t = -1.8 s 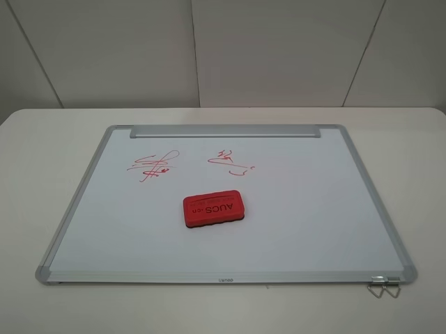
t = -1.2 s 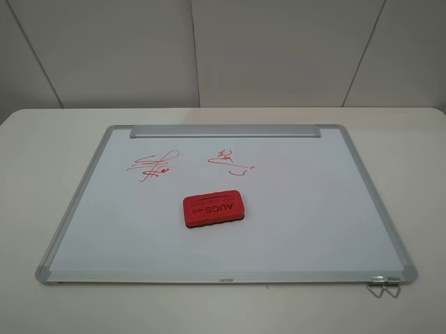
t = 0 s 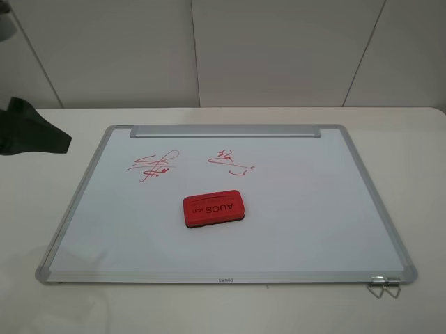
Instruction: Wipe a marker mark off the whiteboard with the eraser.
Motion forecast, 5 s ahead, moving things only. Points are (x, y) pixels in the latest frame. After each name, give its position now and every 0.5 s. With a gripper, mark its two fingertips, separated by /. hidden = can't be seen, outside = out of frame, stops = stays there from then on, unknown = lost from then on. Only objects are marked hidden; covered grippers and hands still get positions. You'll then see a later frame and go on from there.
black robot gripper: (68, 147)/(70, 143) (185, 148)/(182, 145) (204, 172)/(201, 167) (222, 195)/(220, 189) (219, 207)/(216, 189) (216, 220)/(211, 189) (217, 225)/(211, 190) (216, 230)/(210, 192) (213, 230)/(209, 194) stops

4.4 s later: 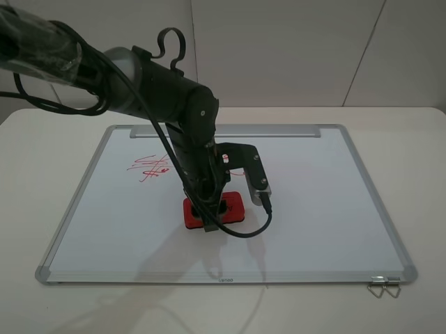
red whiteboard eraser: (214, 210) (215, 209) (207, 203) (174, 177) (141, 165) (124, 163) (131, 168) (135, 167) (133, 165) (131, 164) (135, 164)
black robot gripper: (211, 228)/(208, 196) (212, 228)/(209, 196) (208, 219)/(200, 191) (185, 185)/(161, 171) (154, 170)/(127, 163) (138, 166)/(109, 162) (144, 171)/(116, 166) (148, 170)/(120, 164) (145, 168)/(118, 163) (143, 166)/(116, 162) (147, 166)/(120, 161)

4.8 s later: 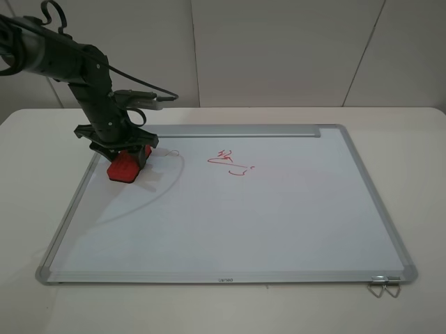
red whiteboard eraser: (130, 163) (142, 165) (154, 166) (167, 168) (141, 167) (120, 162) (105, 202) (107, 216) (113, 222) stops
black robot gripper: (142, 165)/(115, 161) (155, 167)/(128, 162) (167, 169)/(141, 163) (179, 171)/(153, 164) (155, 171)/(126, 164) (136, 165)/(102, 159) (123, 203)/(87, 200) (126, 215)/(87, 213) (131, 213)/(87, 211) (120, 182)/(73, 178) (33, 108)/(30, 103)

